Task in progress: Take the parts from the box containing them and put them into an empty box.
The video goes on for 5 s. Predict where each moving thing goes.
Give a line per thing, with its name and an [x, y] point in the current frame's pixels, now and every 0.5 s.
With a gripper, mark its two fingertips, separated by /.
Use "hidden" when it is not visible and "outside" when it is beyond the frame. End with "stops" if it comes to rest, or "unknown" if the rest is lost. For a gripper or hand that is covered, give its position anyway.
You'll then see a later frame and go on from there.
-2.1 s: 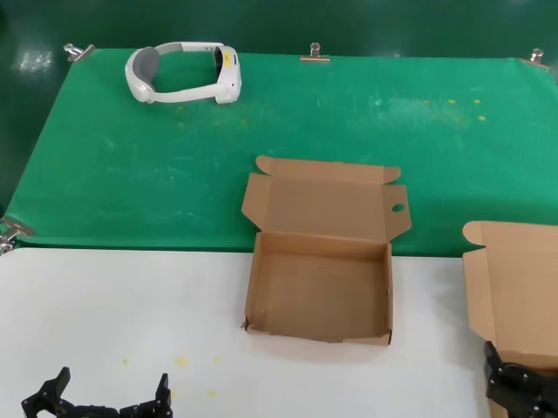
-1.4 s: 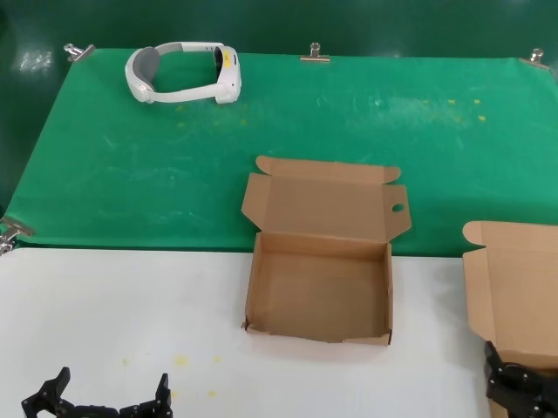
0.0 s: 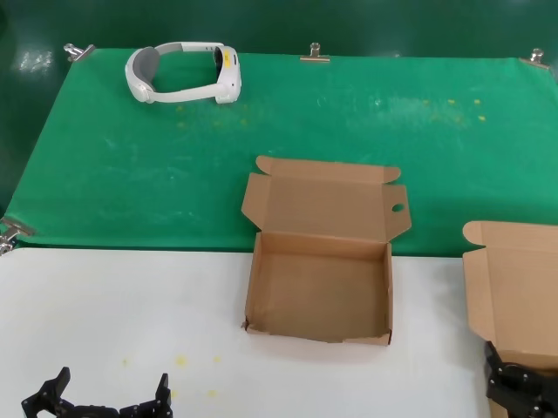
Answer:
right gripper: [489, 342]/[556, 340] [489, 342]/[556, 340] [499, 347]/[556, 343] [534, 376]/[556, 362] outside outside outside outside outside outside outside

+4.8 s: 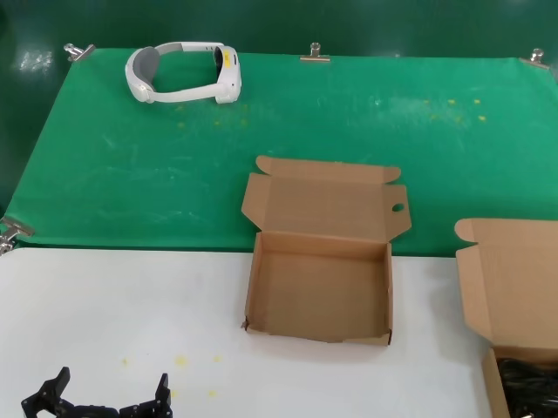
black bundled power cord: [542, 404] [543, 401] [545, 396] [547, 361] [511, 315] [415, 266] [333, 246] [311, 251] [308, 263] [307, 277] [306, 277]
right gripper: outside outside outside outside outside [378, 250]/[385, 241] [332, 251]/[340, 242] [310, 255]/[318, 246] [339, 266]/[350, 235] [377, 279]/[392, 220] [499, 322]/[547, 244]

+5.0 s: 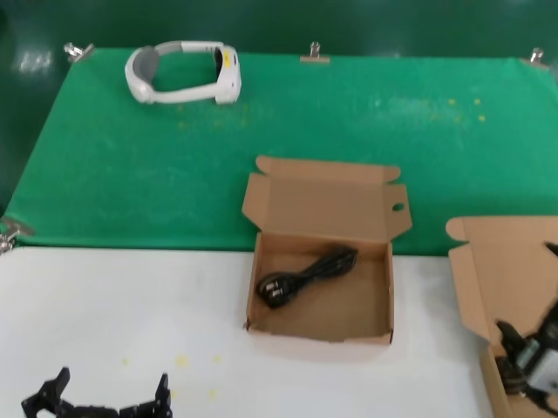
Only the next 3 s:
right gripper: [499, 322]/[547, 244] [496, 321]/[556, 246] [470, 305]/[548, 237] [455, 294]/[547, 238] [456, 294]/[556, 255] [471, 313]/[556, 296] [487, 339]/[556, 335]

